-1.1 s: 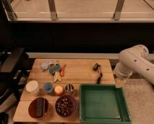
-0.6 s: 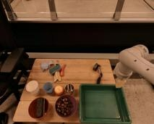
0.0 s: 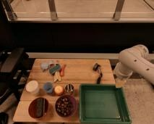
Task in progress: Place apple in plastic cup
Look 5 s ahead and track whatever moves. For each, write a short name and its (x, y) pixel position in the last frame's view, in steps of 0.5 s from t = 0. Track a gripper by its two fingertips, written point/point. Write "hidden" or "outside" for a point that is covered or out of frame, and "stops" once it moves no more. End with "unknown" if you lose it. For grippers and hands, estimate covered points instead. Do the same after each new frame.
robot's right gripper: (118, 88)/(114, 74) (118, 88)/(114, 74) (118, 88)/(114, 74) (117, 88)/(113, 73) (105, 86)/(100, 72) (89, 85)/(83, 71) (85, 85)/(79, 72) (79, 86)/(73, 73) (69, 88)/(64, 74) (64, 91)/(60, 79) (62, 93)/(59, 81)

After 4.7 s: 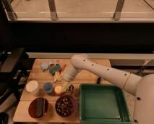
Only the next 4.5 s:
yellow-red apple: (59, 90) (59, 90) (59, 90) (61, 86) (63, 82) (65, 78) (57, 76) (44, 78) (45, 81) (47, 85)
small shiny metal cup: (69, 89) (69, 89) (69, 89) (70, 89) (71, 89) stops
robot's right gripper: (63, 92)/(59, 79) (61, 93)/(59, 82) (60, 94)/(58, 83) (59, 92)/(58, 85) (62, 85)/(62, 84) (65, 78)/(64, 77) (57, 76)/(57, 75) (45, 80)/(43, 75) (47, 89)/(41, 75) (47, 90)/(42, 76)

